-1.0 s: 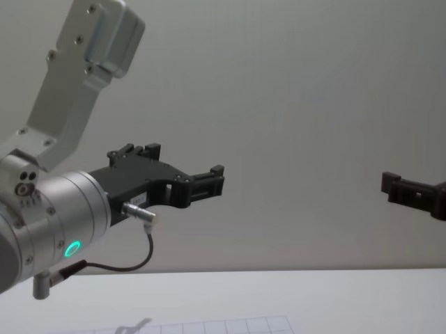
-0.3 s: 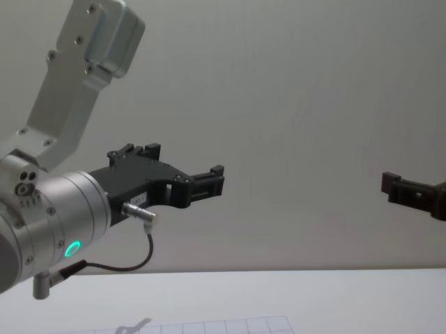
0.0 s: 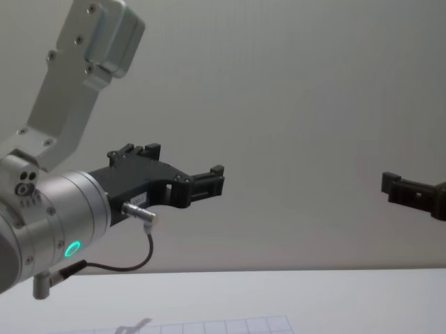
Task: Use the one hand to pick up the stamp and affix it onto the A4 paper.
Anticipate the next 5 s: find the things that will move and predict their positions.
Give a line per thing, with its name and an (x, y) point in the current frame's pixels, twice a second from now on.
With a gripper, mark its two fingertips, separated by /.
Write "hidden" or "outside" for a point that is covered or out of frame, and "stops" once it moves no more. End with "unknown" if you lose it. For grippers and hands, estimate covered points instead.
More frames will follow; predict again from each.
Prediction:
wooden stamp: hidden hidden hidden hidden hidden hidden hidden (435, 322) (379, 295) (313, 294) hidden
right gripper: (385, 182)/(445, 167) (413, 216)/(445, 202) outside outside outside outside outside outside (366, 301)/(384, 292) (301, 300)/(319, 291) outside

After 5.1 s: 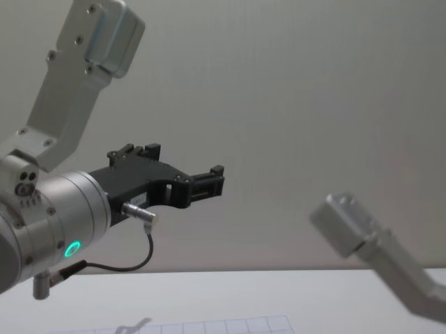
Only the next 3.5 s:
wooden stamp: hidden hidden (250, 319) (308, 261) (391, 250) (444, 269) hidden hidden
grid paper sheet: (192, 329) (185, 326) (180, 323) stops
right gripper: outside outside (240, 321)/(257, 320) (296, 267)/(314, 258) (367, 252)/(385, 244) outside outside outside

